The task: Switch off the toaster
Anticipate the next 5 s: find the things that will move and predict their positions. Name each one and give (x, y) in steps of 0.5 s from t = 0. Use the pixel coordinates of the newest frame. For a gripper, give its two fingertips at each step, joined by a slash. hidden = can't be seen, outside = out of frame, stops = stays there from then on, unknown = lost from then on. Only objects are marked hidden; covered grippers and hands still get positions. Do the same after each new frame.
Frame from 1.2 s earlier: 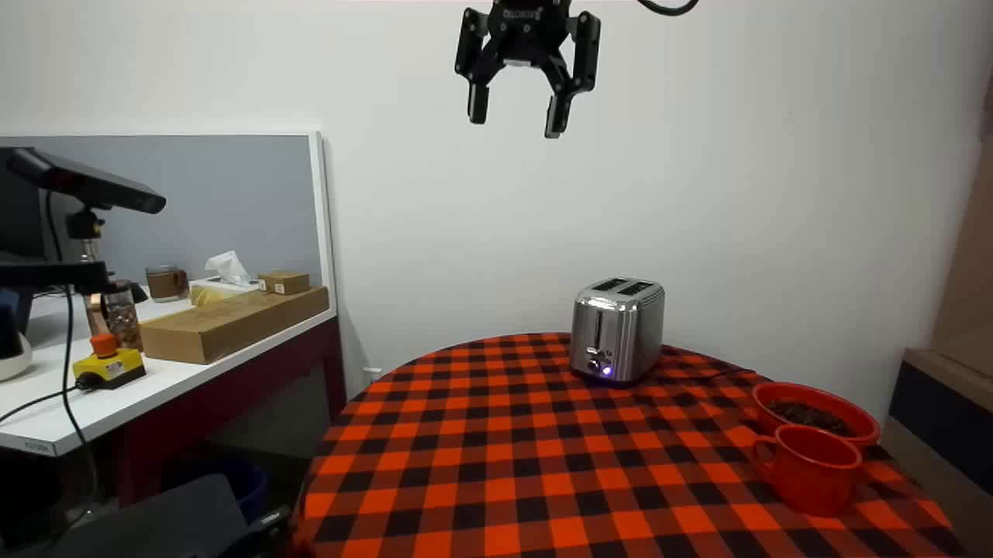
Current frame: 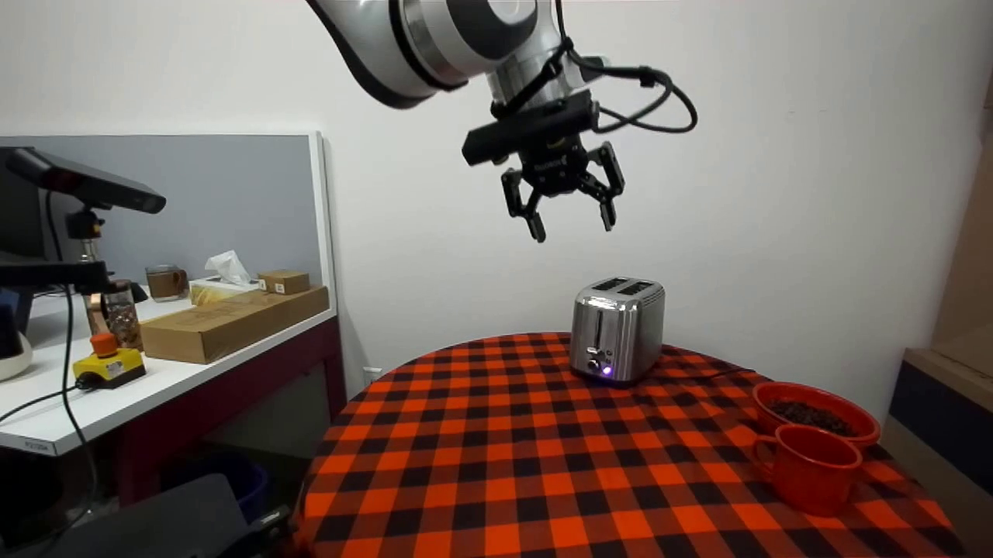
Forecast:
gripper: (608, 229)/(546, 241) (627, 300)/(573, 310) (629, 330)/(581, 337) (637, 335)/(592, 341) (644, 353)/(600, 358) (644, 371)/(600, 375) (651, 367)/(607, 373) (646, 367)/(603, 373) (652, 371)/(608, 375) (647, 368)/(604, 370) (601, 358)/(559, 350)

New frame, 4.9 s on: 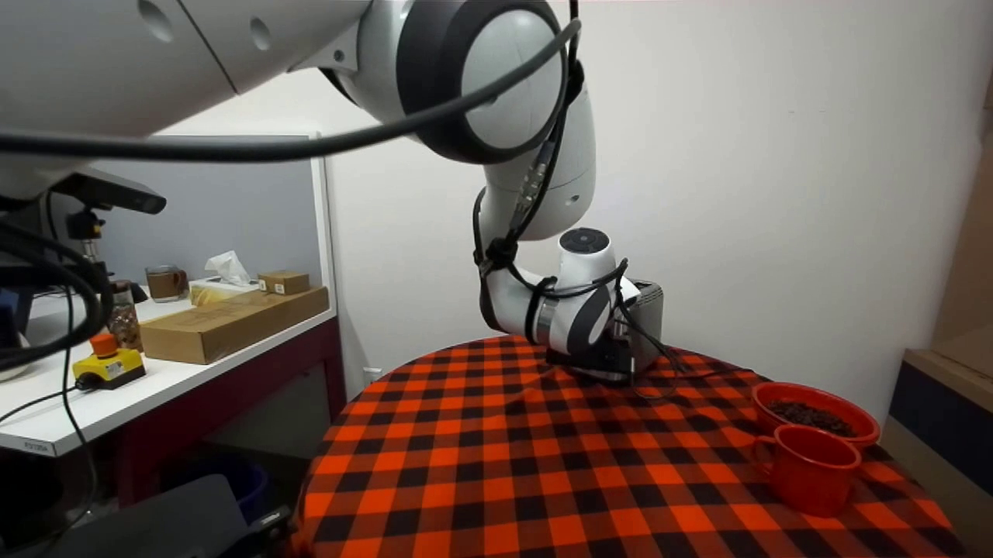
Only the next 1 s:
gripper: (614, 365)/(571, 360) (576, 358)/(533, 340) (561, 359)/(516, 338)

